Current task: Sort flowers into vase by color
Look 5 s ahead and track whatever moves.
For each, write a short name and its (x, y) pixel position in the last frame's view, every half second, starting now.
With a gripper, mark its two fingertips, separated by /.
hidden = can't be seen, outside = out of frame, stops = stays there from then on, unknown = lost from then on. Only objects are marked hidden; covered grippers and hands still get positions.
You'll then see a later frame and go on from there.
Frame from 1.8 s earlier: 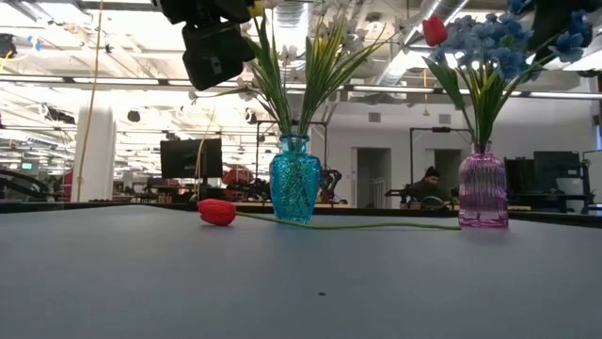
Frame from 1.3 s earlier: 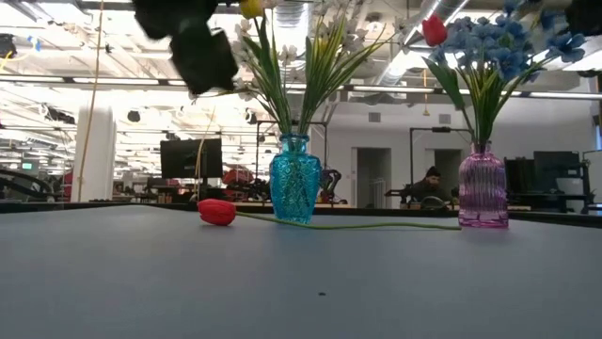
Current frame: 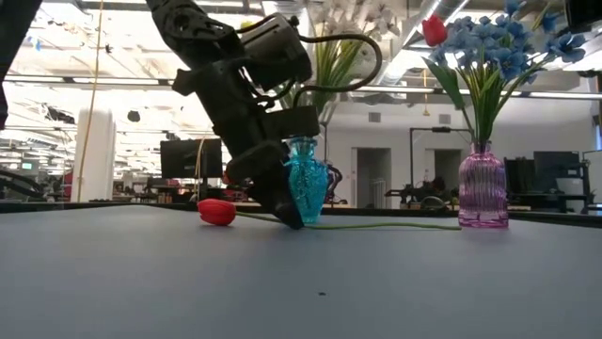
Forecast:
red tulip with long green stem: (315, 222) (297, 221) (236, 76) hidden hidden hidden hidden hidden hidden hidden hidden
robot's left gripper: (291, 229)/(290, 235) (270, 241)/(269, 241) (236, 132)/(236, 132) outside outside outside outside outside outside outside outside

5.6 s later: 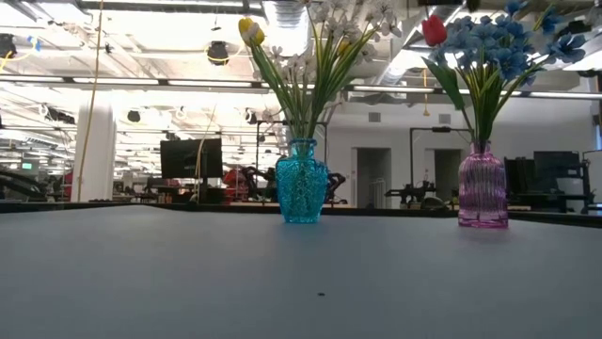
red tulip with long green stem: (423, 2) (421, 3) (419, 4) (424, 28) (432, 56) (435, 66) (435, 64) (438, 64) (446, 70) (448, 68) (451, 66)
pink ribbed glass vase: (483, 187) (483, 187) (483, 187) (484, 187) (485, 187) (483, 187) (481, 187) (483, 187) (496, 185) (501, 187) (502, 187)
robot's left gripper: outside outside (230, 37)/(230, 9) (216, 88)/(217, 69) (222, 76)/(223, 56) (222, 77)/(224, 58) stops
robot's right gripper: outside (444, 29)/(444, 30) (435, 40)/(435, 41) (427, 35)/(428, 35) (425, 59)/(426, 60) (423, 62)/(423, 62) (426, 58)/(426, 59) (430, 59)/(431, 60) (433, 63)/(433, 64) (435, 62)/(435, 62) (455, 60)/(455, 60)

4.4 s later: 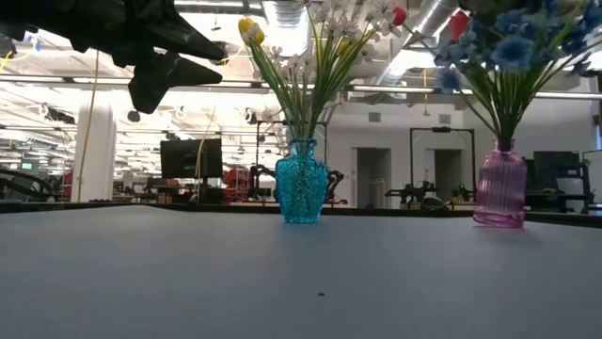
red tulip with long green stem: (447, 69) (450, 66) (454, 64) (479, 59) (536, 50) (582, 42) (583, 43) (583, 46) (583, 47) (576, 37) (567, 33)
pink ribbed glass vase: (501, 186) (502, 187) (503, 187) (506, 187) (512, 187) (517, 187) stops
robot's left gripper: (222, 77)/(224, 58) (222, 78)/(225, 60) (223, 80)/(226, 62) (223, 80)/(226, 62) (235, 97)/(238, 79) (309, 108)/(315, 83) (317, 122)/(325, 98) (310, 140)/(320, 118) (307, 152)/(317, 130) (298, 167)/(308, 146) (296, 170)/(306, 149)
robot's right gripper: (434, 63)/(434, 64) (453, 59)/(454, 60) (451, 59)/(451, 59) (455, 63)/(456, 64) (453, 65)/(453, 65) outside outside outside outside (553, 18)/(553, 18) (529, 23)/(530, 24)

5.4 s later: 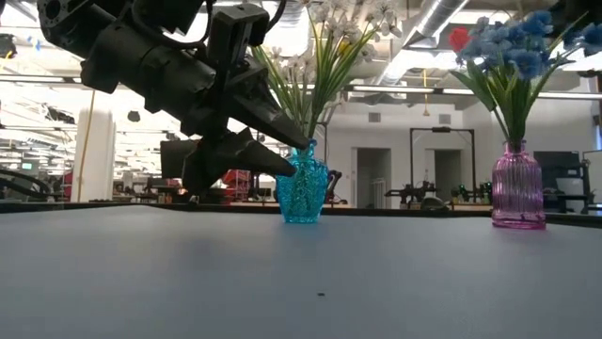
red tulip with long green stem: (561, 33) (541, 38) (521, 58) (510, 72) (509, 75) (507, 80) (505, 89) (502, 98) (502, 95) (515, 88) (520, 88)
robot's right gripper: (516, 29)/(516, 30) (508, 45)/(508, 46) (508, 43)/(509, 44) (509, 56)/(510, 57) (509, 57)/(509, 58) (506, 64)/(506, 64) (504, 72)/(505, 73) (499, 82)/(500, 83) (496, 75)/(498, 80) (500, 63)/(503, 75) (502, 73)/(506, 84)

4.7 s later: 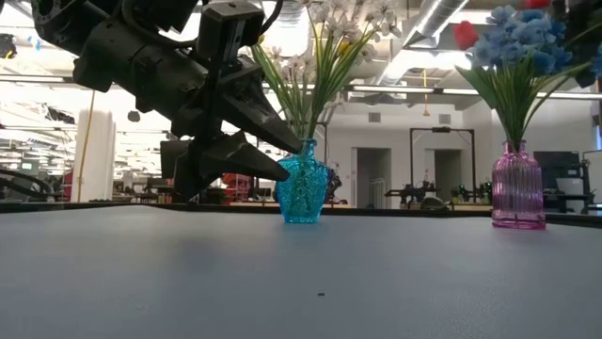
red tulip with long green stem: (522, 87) (519, 89) (520, 90) (518, 99) (515, 107) stops
robot's left gripper: (288, 175)/(299, 152) (288, 176)/(299, 153) (288, 176)/(299, 154) (289, 175)/(300, 154) (289, 176)/(300, 154) (289, 175)/(300, 154) (284, 182)/(295, 162) (285, 181)/(296, 162) (302, 156)/(312, 133) (313, 135)/(320, 113) (302, 144)/(310, 127)
robot's right gripper: (507, 62)/(511, 74) (498, 71)/(503, 81) (500, 50)/(502, 57) (497, 66)/(497, 66) (491, 87)/(491, 87) (488, 83)/(491, 89) (498, 54)/(505, 70) (514, 31)/(520, 48) outside outside outside

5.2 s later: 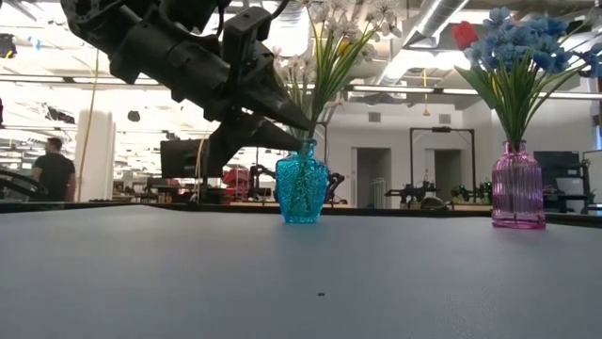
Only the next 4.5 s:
robot's right gripper: outside outside outside (531, 18)/(531, 18) (542, 58)/(542, 58) (575, 43)/(575, 43) (598, 65)/(598, 65) (587, 78)/(587, 78) (587, 110)/(587, 110) (559, 115)/(559, 115)

